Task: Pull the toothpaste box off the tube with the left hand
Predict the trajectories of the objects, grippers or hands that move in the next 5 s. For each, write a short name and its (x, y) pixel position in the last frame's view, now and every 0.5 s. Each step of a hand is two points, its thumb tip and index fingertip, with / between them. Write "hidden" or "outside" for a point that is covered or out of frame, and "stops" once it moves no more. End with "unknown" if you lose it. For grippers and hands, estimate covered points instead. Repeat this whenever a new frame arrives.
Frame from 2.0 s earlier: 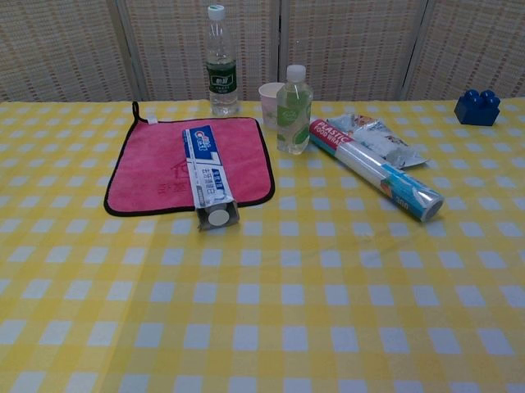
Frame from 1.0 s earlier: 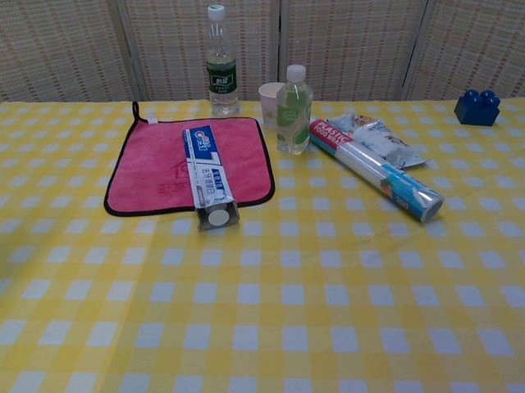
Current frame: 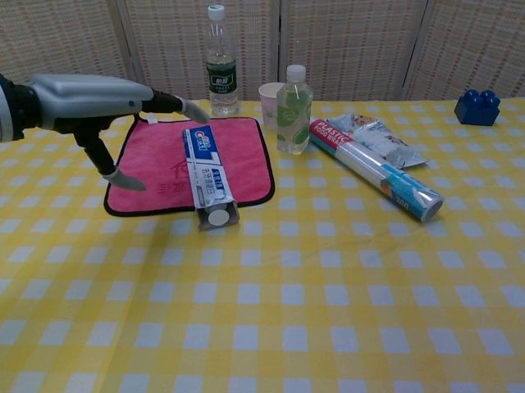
blue and white toothpaste box: (208, 175) (208, 175) (208, 175) (213, 171) (170, 175) (158, 172) (154, 172) (155, 172) (149, 175) (124, 188) (125, 188)
white toothpaste tube: (211, 188) (211, 188) (211, 188) (213, 184) (173, 179) (163, 183) (161, 184) (162, 183) (156, 187) (132, 198) (133, 196)
left robot hand: (144, 188)/(207, 121) (176, 196)/(234, 138) (197, 207)/(248, 156) (208, 206)/(238, 156) (171, 188)/(179, 150) (164, 173)/(176, 129) (189, 151)/(192, 116) (209, 150)/(203, 118) (185, 158)/(177, 122) (159, 159)/(149, 129) (137, 150)/(138, 119)

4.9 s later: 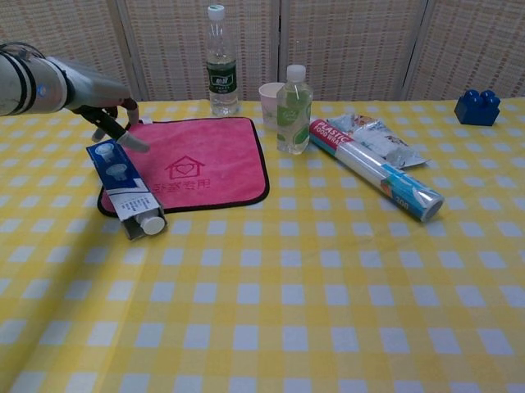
blue and white toothpaste box: (125, 188) (125, 188) (125, 188) (125, 188) (125, 188) (121, 184) (88, 161) (41, 123) (19, 97) (65, 150) (96, 209)
white toothpaste tube: (133, 196) (133, 196) (133, 196) (133, 196) (133, 196) (132, 192) (125, 182) (126, 179) (143, 169) stops
left robot hand: (148, 149)/(135, 123) (93, 152)/(153, 106) (80, 185)/(147, 143) (91, 191)/(156, 154) (95, 190)/(146, 160) (88, 181)/(128, 155) (46, 154)/(85, 123) (0, 113)/(25, 74) (0, 84)/(0, 35) (35, 147)/(69, 105) (49, 184)/(110, 128)

